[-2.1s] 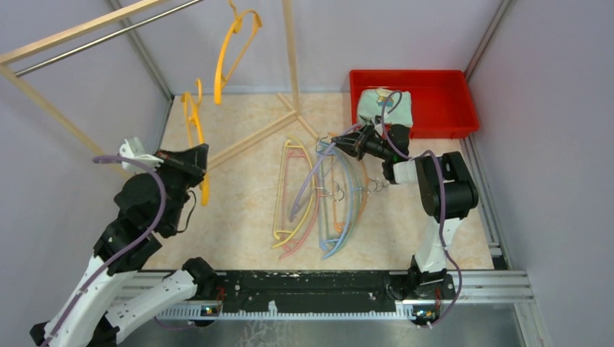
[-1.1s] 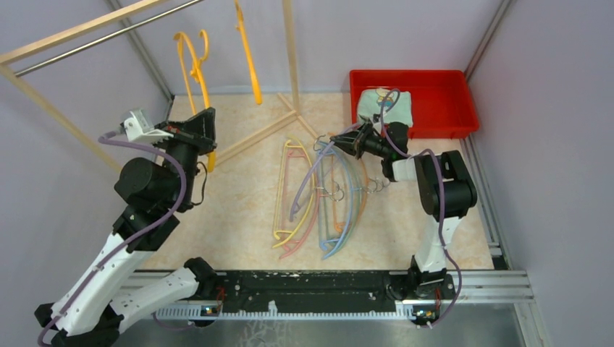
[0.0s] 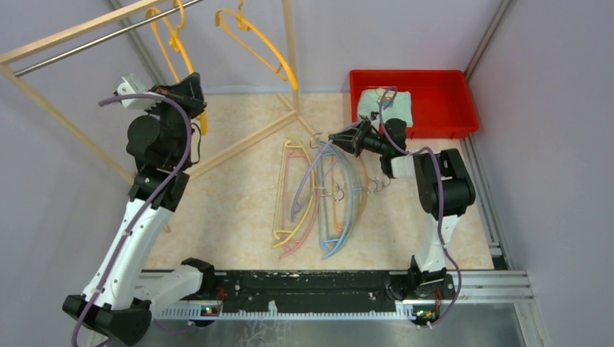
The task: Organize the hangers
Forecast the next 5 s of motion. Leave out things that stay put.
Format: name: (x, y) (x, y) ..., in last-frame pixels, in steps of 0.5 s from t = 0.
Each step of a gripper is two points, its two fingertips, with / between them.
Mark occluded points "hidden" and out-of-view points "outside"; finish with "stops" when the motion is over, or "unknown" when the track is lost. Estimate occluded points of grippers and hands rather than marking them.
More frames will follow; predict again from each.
golden orange plastic hanger: (182, 59) (187, 53) (205, 44) (233, 36) (264, 28) (278, 22) (284, 21) (281, 25) stops
golden orange plastic hanger: (257, 40) (254, 38) (251, 33) (259, 31) (275, 30) (291, 23) (294, 24) (288, 25) stops
purple hanger: (321, 165) (321, 165) (321, 165) (321, 165) (321, 165) (321, 165) (321, 165) (321, 165) (321, 144) (310, 136) (290, 141)
robot's left gripper: (195, 73)/(195, 73) (195, 70)/(195, 70) (219, 56)/(219, 56) (249, 51)/(249, 51) (272, 41)/(272, 41) (290, 35)/(290, 35) (288, 52)/(302, 43) (269, 45)/(288, 38) (262, 133)/(281, 136) (276, 161)/(297, 166) (290, 170)/(292, 170)
robot's right gripper: (330, 137)/(330, 138) (330, 137)/(330, 138) (329, 137)/(329, 137) (329, 137)/(329, 137) (330, 135)/(330, 136) (331, 136)/(331, 136) (331, 136)/(331, 137) (331, 138)/(331, 138) (332, 122)/(332, 123) (328, 106)/(328, 107) (326, 101)/(325, 102)

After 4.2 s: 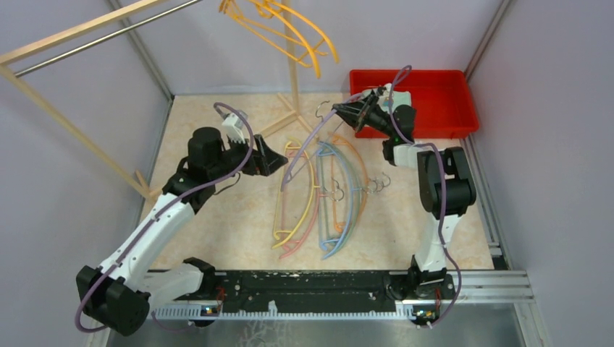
purple hanger: (320, 133) (301, 139) (281, 144) (243, 128) (204, 90) (195, 71) (189, 70) (194, 76) (196, 75) (201, 73) (195, 65)
robot's left gripper: (268, 156)/(287, 159) (276, 164)/(297, 169) (291, 171)/(293, 171) (240, 167)/(242, 167) (217, 132)/(220, 131) (206, 114)/(209, 113) (201, 110)/(204, 109) (207, 115)/(210, 114) (209, 118)/(212, 117) (217, 115)/(220, 114) (208, 108)/(211, 107)
robot's right gripper: (333, 107)/(333, 107) (325, 105)/(325, 105) (326, 101)/(325, 103) (343, 102)/(336, 125) (329, 157)/(350, 165) (336, 166)/(358, 172) (335, 165)/(355, 171) (334, 164)/(354, 170) stops

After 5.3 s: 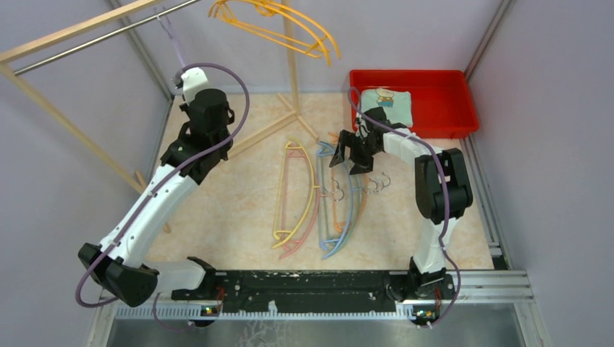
golden orange plastic hanger: (271, 25) (279, 25) (272, 31) (272, 33) (275, 33) (280, 31) (284, 29) (282, 29) (275, 28) stops
purple hanger: (183, 59) (219, 40) (248, 33) (244, 46) (246, 46) (253, 45) (254, 42) (253, 40) (249, 41) (247, 41) (238, 44)
yellow hanger: (294, 193) (294, 193) (294, 193) (294, 193) (294, 193) (294, 193) (296, 189) (299, 185) (300, 186) (295, 173) (294, 173)
robot's left gripper: (204, 105)/(207, 104) (236, 91)/(238, 90) (253, 89)/(268, 86) (243, 91)/(274, 90) (247, 113)/(275, 118) (271, 169)/(290, 174) (277, 189)/(293, 193) (286, 199)/(301, 204) (300, 198)/(314, 205) (299, 205)/(314, 213) (295, 214)/(301, 216)
robot's right gripper: (331, 166)/(350, 173) (330, 164)/(349, 171) (330, 164)/(349, 171) (330, 165)/(350, 172) (325, 168)/(346, 172) (305, 162)/(325, 161) (309, 178)/(318, 177) (315, 174)/(317, 173) (316, 169)/(318, 168) (311, 156)/(313, 156) (311, 158)/(313, 158)

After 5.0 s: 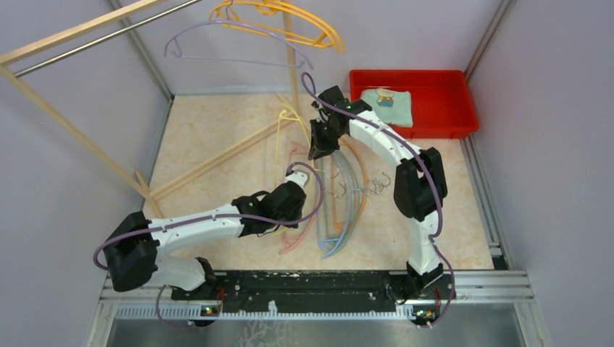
golden orange plastic hanger: (275, 23) (272, 23) (269, 23) (269, 22) (272, 24) (273, 26) (276, 27) (282, 28) (288, 26) stops
golden orange plastic hanger: (283, 21) (280, 21) (278, 20) (277, 19) (282, 20) (284, 22) (288, 24) (293, 24) stops
purple hanger: (238, 44) (237, 43) (237, 42) (241, 45) (239, 45) (240, 44) (247, 42) (256, 39) (274, 33) (278, 33) (271, 36)
yellow hanger: (294, 173) (270, 166) (247, 160) (192, 109) (185, 72) (190, 58) (199, 52) (222, 43) (247, 32) (262, 35) (264, 37)
robot's left gripper: (295, 214)/(301, 216) (299, 218)/(299, 218) (283, 201)/(283, 201) (255, 139)/(255, 139) (248, 89)/(248, 89) (250, 80)/(250, 80) (249, 73)/(249, 73) (266, 66)/(266, 66) (287, 58)/(287, 58) (279, 73)/(297, 64) (261, 78)/(281, 74)
robot's right gripper: (311, 158)/(313, 158) (308, 150)/(317, 151) (344, 143)/(362, 151) (347, 149)/(366, 156) (347, 150)/(365, 157) (345, 150)/(363, 157) (345, 153)/(363, 159) (345, 154)/(362, 160) (347, 153)/(364, 160) (346, 153)/(365, 160) (336, 157)/(355, 161)

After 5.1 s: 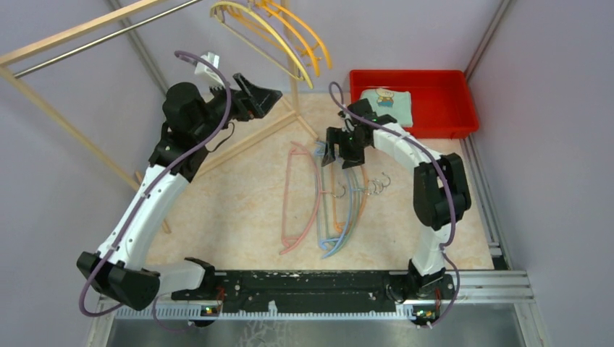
golden orange plastic hanger: (289, 28) (289, 28) (289, 28) (287, 28) (285, 28) (280, 28) (276, 26) (271, 24) (272, 24) (278, 25) (282, 26)
golden orange plastic hanger: (296, 24) (296, 24) (296, 25) (296, 25) (295, 24) (291, 24) (286, 22) (280, 20) (281, 20) (287, 21) (292, 22)
yellow hanger: (264, 37) (264, 37) (265, 37) (266, 38) (269, 38) (271, 38) (268, 36) (252, 34) (259, 35) (262, 35) (264, 36)
pink hanger: (299, 197) (299, 197) (299, 197) (298, 187) (296, 176) (290, 177) (264, 167) (215, 131) (186, 101) (186, 81) (184, 62)
robot's left gripper: (260, 94)/(280, 92) (271, 173)/(290, 173) (282, 198)/(302, 201) (286, 207)/(306, 213) (299, 206)/(319, 215) (302, 210)/(309, 213) (292, 210)/(292, 210) (261, 149)/(261, 149) (248, 122)/(248, 122) (245, 84)/(246, 84) (233, 69)/(233, 69)
robot's right gripper: (324, 164)/(343, 166) (315, 174)/(328, 175) (316, 178)/(321, 178) (318, 177)/(318, 177) (314, 157)/(314, 157) (312, 155)/(312, 155) (324, 148)/(342, 153) (345, 172)/(368, 176) (334, 170)/(354, 172) stops

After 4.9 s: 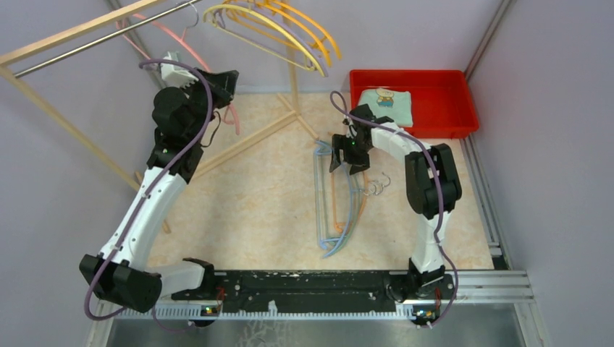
golden orange plastic hanger: (282, 25) (283, 30) (282, 30) (279, 32) (272, 33) (275, 33) (280, 31) stops
golden orange plastic hanger: (292, 21) (293, 26) (290, 28) (286, 29) (279, 30) (281, 31) (288, 29) stops
purple hanger: (272, 34) (262, 39) (268, 41) (268, 42) (262, 44) (265, 43) (269, 41) (267, 41) (264, 40) stops
yellow hanger: (265, 35) (256, 41) (259, 41) (262, 43) (255, 43) (259, 43) stops
pink hanger: (185, 62) (179, 62) (213, 63) (215, 65) (223, 70) (219, 67) (220, 71) (220, 68) (221, 69) (226, 67) (226, 69)
blue hanger: (334, 198) (334, 198) (334, 198) (334, 198) (334, 198) (334, 198) (334, 198) (331, 197) (322, 183) (316, 159) (316, 161)
robot's left gripper: (235, 72)/(235, 72) (227, 66)/(227, 66) (242, 71)/(249, 65) (242, 79)/(256, 71) (224, 88)/(244, 82) (212, 99)/(235, 94) (224, 150)/(246, 145) (234, 173)/(254, 167) (276, 194)/(298, 199) (300, 195)/(325, 207) (276, 195)/(304, 203)
robot's right gripper: (331, 171)/(350, 173) (331, 171)/(349, 173) (331, 171)/(349, 173) (331, 170)/(349, 172) (326, 173)/(344, 173) (327, 175)/(344, 174) (332, 172)/(351, 171) (335, 178)/(350, 177) (338, 167)/(339, 167) (331, 139)/(332, 139) (332, 145)/(333, 145)

